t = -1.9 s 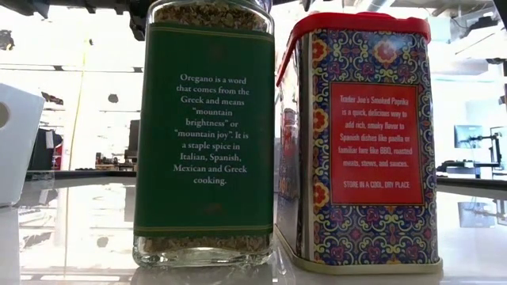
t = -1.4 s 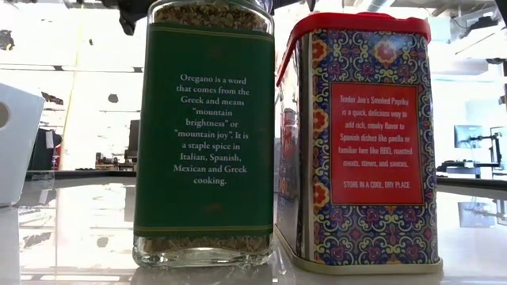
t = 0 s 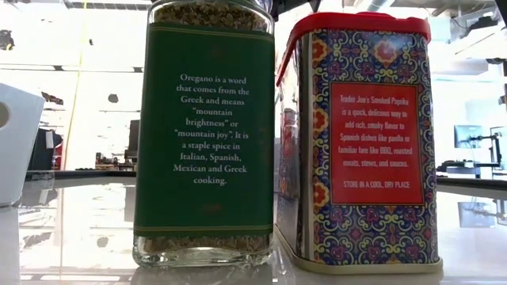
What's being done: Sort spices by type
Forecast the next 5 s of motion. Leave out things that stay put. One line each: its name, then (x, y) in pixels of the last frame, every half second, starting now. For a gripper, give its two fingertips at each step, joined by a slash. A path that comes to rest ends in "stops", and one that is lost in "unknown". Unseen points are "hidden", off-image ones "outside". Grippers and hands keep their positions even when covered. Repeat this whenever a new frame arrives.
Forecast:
green spice tin: hidden hidden hidden hidden hidden hidden hidden (115, 12) (69, 10) (27, 20) (1, 42)
robot's left gripper: (193, 14)/outside (197, 6)/outside (190, 12)/outside (186, 17)/(182, 2) (189, 26)/(187, 17) (182, 28)/(180, 19) (163, 22)/(161, 13) (124, 22)/(121, 11) outside outside outside
robot's right gripper: (186, 36)/(193, 48) (189, 39)/(195, 49) (186, 32)/(193, 43) (187, 33)/(193, 44) (187, 35)/(194, 46) (188, 39)/(197, 53) (193, 44)/(204, 61) (248, 68)/(259, 86) (311, 26)/(314, 43) (343, 34)/(343, 52) (343, 32)/(343, 51)

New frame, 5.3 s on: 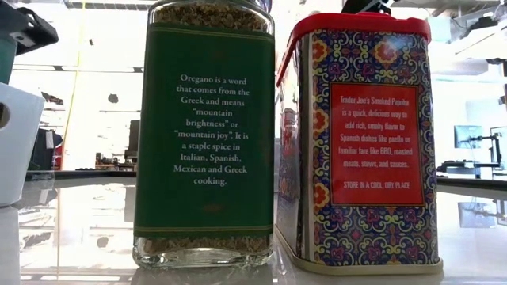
robot's right gripper: (342, 32)/(343, 51) (332, 21)/(335, 44) (328, 16)/(331, 40) stops

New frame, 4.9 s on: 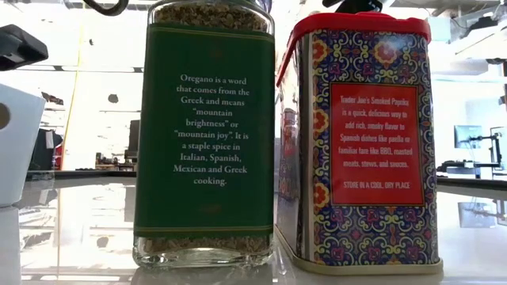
robot's left gripper: outside outside outside outside outside outside outside outside outside (148, 46)/(155, 32) (165, 71)/(169, 61)
robot's right gripper: (327, 13)/(329, 38) (328, 11)/(330, 36) (328, 11)/(330, 36) (331, 7)/(332, 34) (333, 3)/(333, 31) (333, 3)/(334, 31) (333, 3)/(334, 31) (333, 3)/(334, 32) (346, 21)/(351, 47) (384, 51)/(389, 69) (396, 80)/(405, 99)

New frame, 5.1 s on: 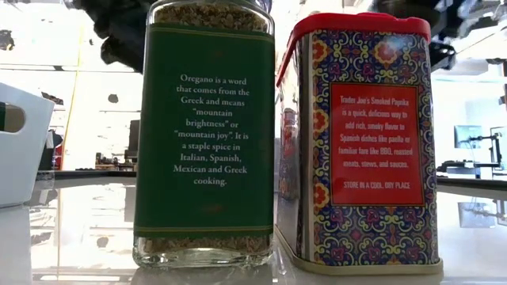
robot's left gripper: (159, 76)/(163, 65) (134, 72)/(137, 59) (123, 65)/(124, 53) (123, 69)/(126, 58) (123, 73)/(130, 64) stops
robot's right gripper: (384, 86)/(395, 103) (331, 88)/(348, 103) (327, 103)/(349, 118) (312, 98)/(339, 117) (266, 94)/(283, 106) (243, 121)/(258, 126) (240, 142)/(259, 146) (242, 146)/(262, 151) (237, 143)/(256, 153) (241, 128)/(259, 138) (232, 130)/(249, 137)

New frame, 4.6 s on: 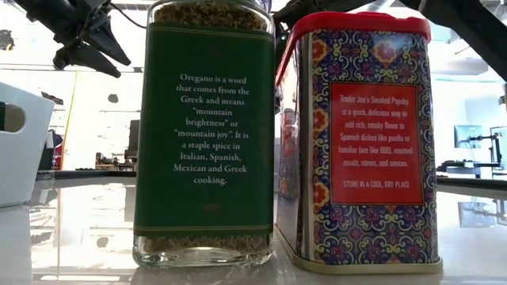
robot's right gripper: (238, 129)/(256, 138) (233, 138)/(250, 144) (233, 154)/(251, 158) (232, 148)/(249, 152) (235, 118)/(249, 123) (235, 115)/(252, 121) (243, 125)/(262, 131) (242, 150)/(261, 154) (231, 156)/(250, 159) (242, 160)/(255, 162) (249, 123)/(261, 125)

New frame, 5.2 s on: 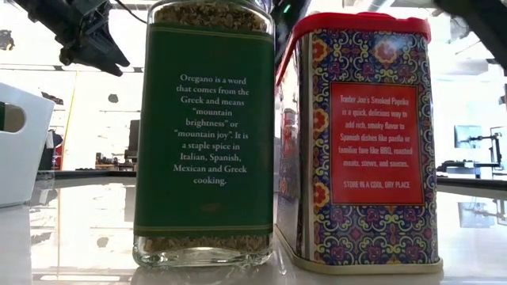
robot's left gripper: (123, 74)/(129, 66) (147, 67)/(150, 56) (187, 62)/(192, 47) (190, 59)/(195, 43) stops
robot's right gripper: (264, 86)/(274, 91) outside/(349, 15) outside outside outside outside outside outside outside outside outside

